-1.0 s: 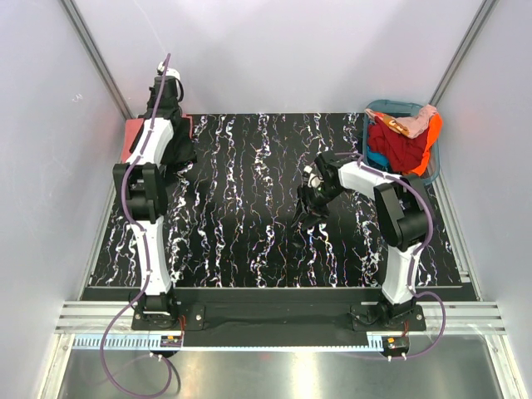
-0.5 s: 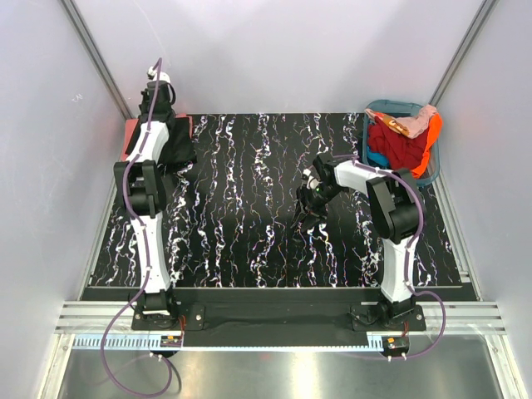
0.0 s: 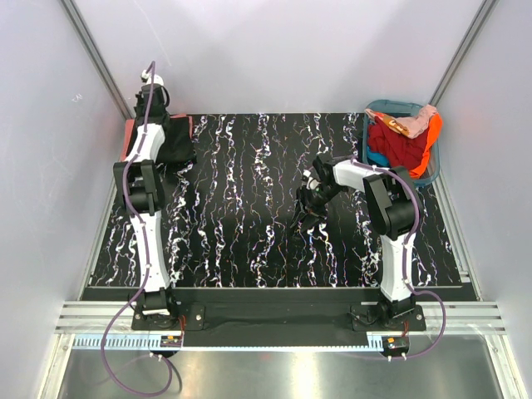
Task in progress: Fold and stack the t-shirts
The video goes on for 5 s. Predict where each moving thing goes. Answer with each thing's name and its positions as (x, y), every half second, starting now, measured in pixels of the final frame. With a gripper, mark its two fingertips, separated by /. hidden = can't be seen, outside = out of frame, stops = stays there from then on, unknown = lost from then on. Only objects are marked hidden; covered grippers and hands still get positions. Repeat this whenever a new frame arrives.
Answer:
left gripper: (142, 125)/(152, 123) (138, 125)/(148, 124) (136, 126)/(145, 124) (138, 141)/(145, 135) (141, 144)/(148, 136) (145, 141)/(152, 133) (150, 139)/(157, 129) (156, 136)/(162, 126) (157, 128)/(162, 115) (161, 132)/(167, 121) (176, 144)/(182, 134)
right gripper: (291, 226)/(302, 232) (291, 225)/(302, 231) (291, 222)/(301, 229) (293, 225)/(303, 232) (290, 221)/(301, 228) (288, 217)/(300, 223) (288, 215)/(299, 221) (287, 213)/(299, 219) (287, 211)/(299, 218) (289, 216)/(301, 222) (288, 218)/(300, 224)

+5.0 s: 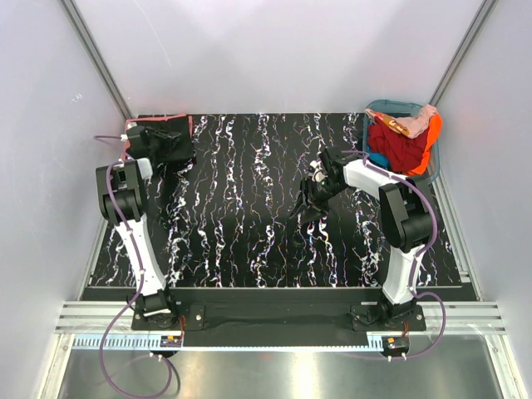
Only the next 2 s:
left gripper: (176, 144)/(182, 134) (189, 140)/(199, 129) (201, 158)/(215, 143) (213, 230)/(226, 209) (214, 252)/(229, 236)
right gripper: (288, 218)/(300, 224) (292, 218)/(304, 223) (299, 222)/(313, 228) (314, 235)/(332, 247) (322, 239)/(341, 257)

